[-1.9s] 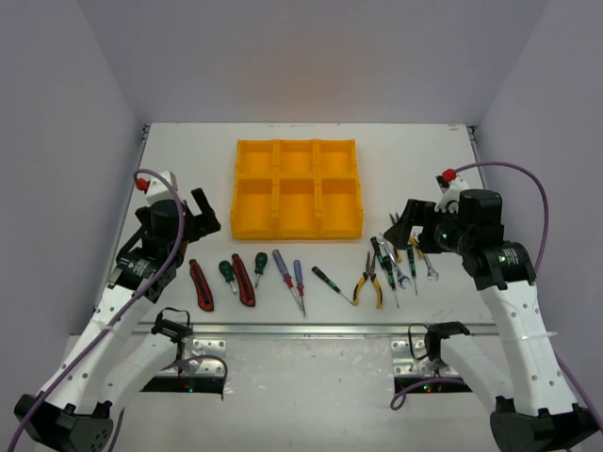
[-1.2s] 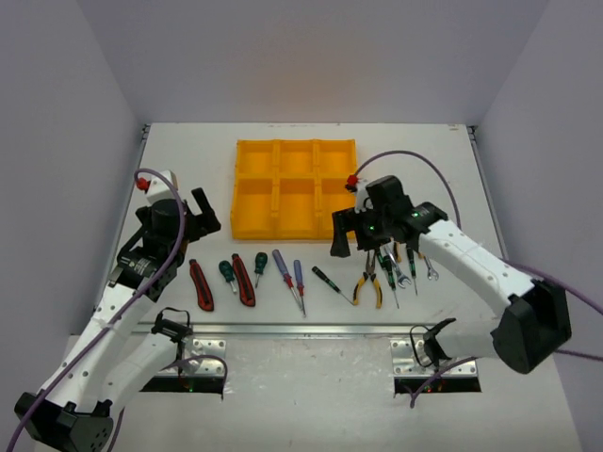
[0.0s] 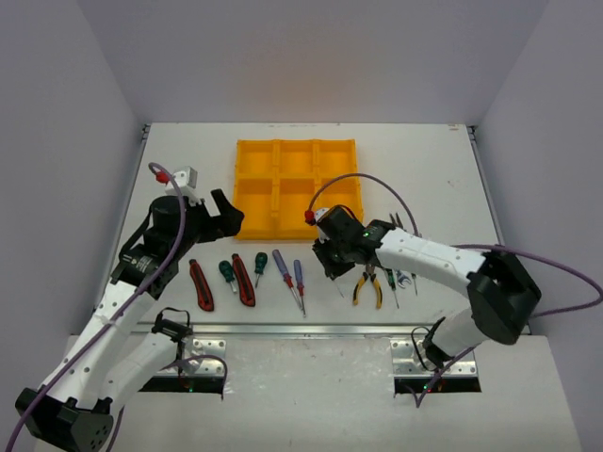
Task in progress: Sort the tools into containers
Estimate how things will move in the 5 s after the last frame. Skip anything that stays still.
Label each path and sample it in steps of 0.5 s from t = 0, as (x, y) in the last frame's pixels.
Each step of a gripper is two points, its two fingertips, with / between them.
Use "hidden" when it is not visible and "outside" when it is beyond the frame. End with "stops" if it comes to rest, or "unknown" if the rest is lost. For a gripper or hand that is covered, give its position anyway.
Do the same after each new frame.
black and green precision screwdriver: (331, 274) (310, 262) (290, 230) (265, 170) (248, 153) (258, 153) (257, 158) (255, 164) stops
robot's left gripper: (210, 217)/(241, 214) (288, 223)/(296, 228) (298, 221)/(300, 222) (242, 136)/(245, 135) (235, 128)/(238, 127) (248, 131)/(251, 130) (237, 134)/(266, 123) (210, 153)/(243, 142) (213, 212)/(246, 207) (212, 220)/(245, 217) (213, 220)/(246, 217)
robot's right gripper: (329, 273)/(329, 273) (298, 256)/(298, 256) (295, 252)/(296, 251) (329, 230)/(361, 221) (343, 248)/(375, 238) (350, 250)/(383, 244) (372, 237)/(406, 238) (381, 261)/(394, 260) (385, 272)/(395, 271) (389, 274)/(392, 274) (391, 267)/(392, 267)

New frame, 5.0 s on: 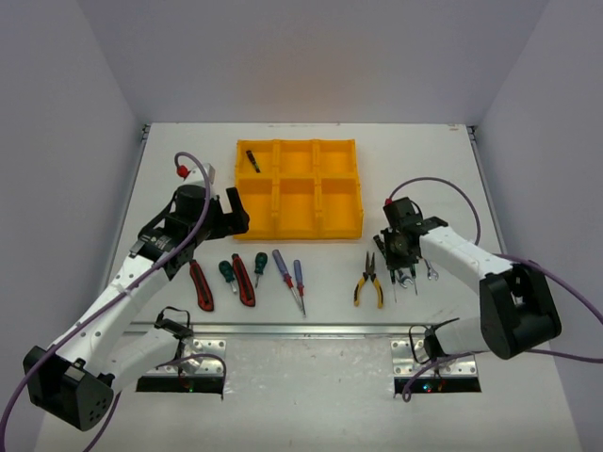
black and green precision screwdriver: (393, 278) (369, 263) (345, 248) (304, 213) (253, 159) (253, 157) (253, 158) stops
black and green precision screwdriver: (385, 256) (385, 256) (385, 256) (385, 256) (385, 256) (385, 256) (386, 257) (386, 258) (386, 259) (367, 253) (344, 247)
robot's left gripper: (213, 220)/(246, 217) (278, 219)/(300, 218) (322, 226)/(329, 227) (309, 186)/(311, 185) (227, 122)/(229, 120) (241, 133)/(244, 132) (247, 138)/(273, 128) (207, 140)/(240, 128) (221, 195)/(253, 189) (260, 199)/(285, 197) (327, 211)/(340, 212)
robot's right gripper: (391, 267)/(392, 267) (345, 250)/(347, 249) (321, 245)/(322, 244) (325, 229)/(349, 223) (363, 236)/(396, 233) (365, 244)/(397, 242) (373, 248)/(405, 247) (385, 267)/(396, 266) (382, 258)/(388, 257) (383, 251)/(383, 251) (340, 237)/(340, 237)

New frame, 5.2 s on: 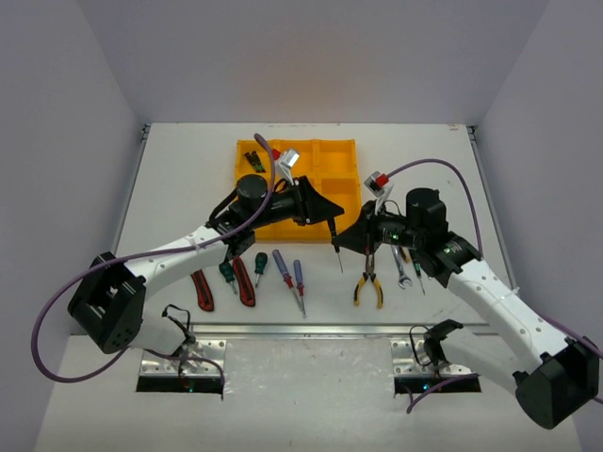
black and green precision screwdriver: (335, 244) (325, 214) (243, 137) (250, 151) (250, 161) (250, 161) (250, 161) (250, 161) (250, 161) hidden (250, 161)
black and green precision screwdriver: (417, 268) (417, 268) (417, 268) (417, 268) (417, 268) (417, 269) (413, 266) (398, 235) (338, 232) (316, 188) (243, 130)
robot's left gripper: (339, 209)/(343, 210) (328, 177)/(331, 177) (223, 109)/(226, 107) (241, 132)/(243, 130) (241, 127)/(265, 112) (204, 150)/(235, 140) (217, 204)/(249, 198) (278, 203)/(296, 202) (336, 208)/(346, 210) (323, 172)/(325, 172) (229, 109)/(232, 107)
robot's right gripper: (334, 239)/(334, 239) (335, 225)/(360, 219) (370, 223)/(404, 220) (381, 228)/(416, 228) (390, 233)/(423, 235) (411, 259)/(420, 260) (412, 270)/(415, 271) (391, 241)/(391, 241) (338, 230)/(338, 230) (341, 219)/(364, 216) (366, 225)/(397, 223)

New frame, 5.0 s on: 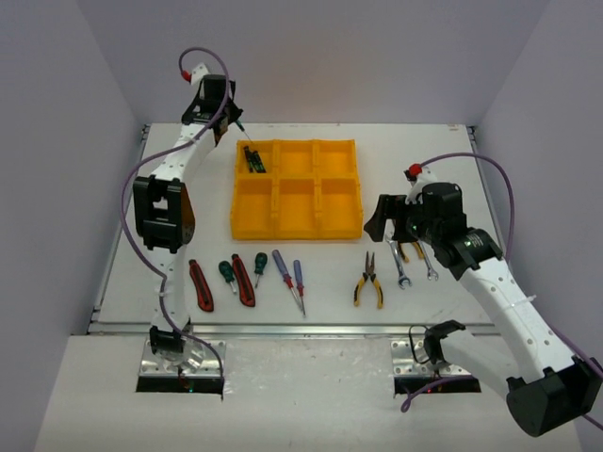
black and green precision screwdriver: (243, 130) (253, 156) stops
yellow-handled pliers: (368, 281) (368, 281) (368, 281) (368, 281) (368, 281) (368, 281) (367, 279) (364, 272) (353, 254) (341, 242) (328, 209)
robot's left gripper: (230, 111)/(233, 109) (252, 139)/(257, 136) (231, 119)/(260, 104) (206, 167)/(238, 160) (206, 222)/(239, 219) (209, 221)/(242, 220) (210, 222)/(243, 220) (244, 228)/(269, 229) (320, 238)/(334, 240) (352, 225)/(353, 225) (339, 186)/(340, 186)
robot's right gripper: (366, 226)/(397, 224) (366, 231)/(397, 228) (377, 229)/(410, 232) (400, 236)/(424, 237) (398, 248)/(406, 248) (374, 279)/(382, 279) (378, 295)/(379, 295) (373, 278)/(374, 278) (362, 269)/(363, 269) (350, 257)/(350, 256) (353, 244)/(384, 238)

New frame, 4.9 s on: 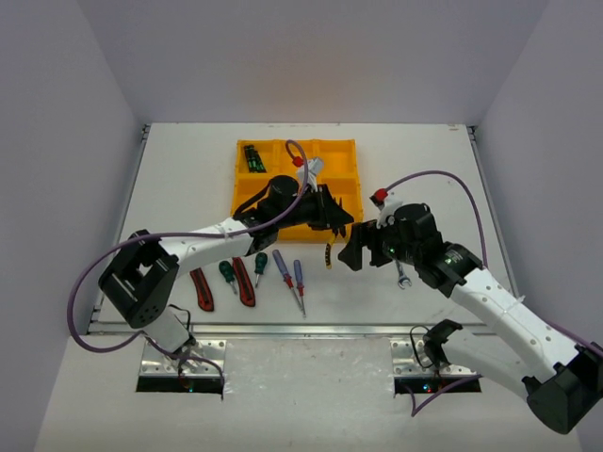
yellow-handled pliers: (338, 236) (305, 154) (297, 148) (298, 153) (293, 158) stops
yellow-handled pliers: hidden (405, 238) (405, 238) (405, 238) (405, 238) (405, 238) (405, 238) (404, 237) (391, 224) (345, 219) (339, 220)
robot's left gripper: (351, 216)/(352, 216) (298, 118)/(300, 118) (288, 124)/(289, 124) (291, 131)/(293, 131) (280, 132)/(302, 118) (228, 145)/(256, 129) (219, 185)/(252, 177) (225, 202)/(258, 196) (279, 214)/(304, 211) (326, 199)/(343, 196) (343, 193)/(343, 193)
robot's right gripper: (340, 255)/(365, 246) (368, 238)/(403, 234) (372, 247)/(407, 242) (373, 250)/(407, 245) (386, 247)/(420, 248) (401, 241)/(413, 240) (400, 248)/(406, 247) (400, 248)/(400, 248) (390, 235)/(390, 235) (344, 233)/(344, 233) (329, 232)/(355, 226)

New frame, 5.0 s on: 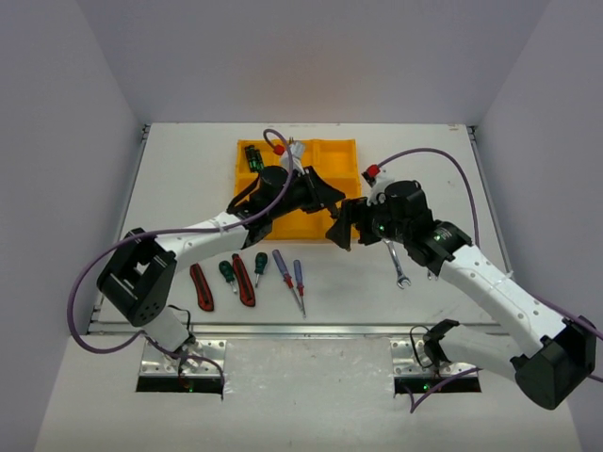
yellow-handled pliers: (339, 220) (288, 133) (295, 153) (295, 154) (303, 157) stops
small blue and red screwdriver: (301, 287) (301, 287) (301, 287) (301, 287) (301, 287) (301, 287) (301, 287) (301, 287) (307, 281) (335, 199) (338, 163)
robot's left gripper: (343, 193)/(343, 193) (285, 98)/(286, 98) (302, 131)/(303, 131) (303, 127)/(303, 128) (291, 120)/(314, 121) (186, 118)/(218, 103) (180, 211)/(215, 201) (193, 224)/(227, 218) stops
robot's right gripper: (329, 232)/(355, 226) (370, 218)/(405, 214) (373, 226)/(408, 220) (369, 231)/(404, 225) (367, 232)/(401, 228) (317, 237)/(348, 234) (306, 265)/(319, 261) (300, 275)/(311, 272) (301, 277)/(305, 276) (331, 191)/(335, 191) (323, 130)/(327, 128)

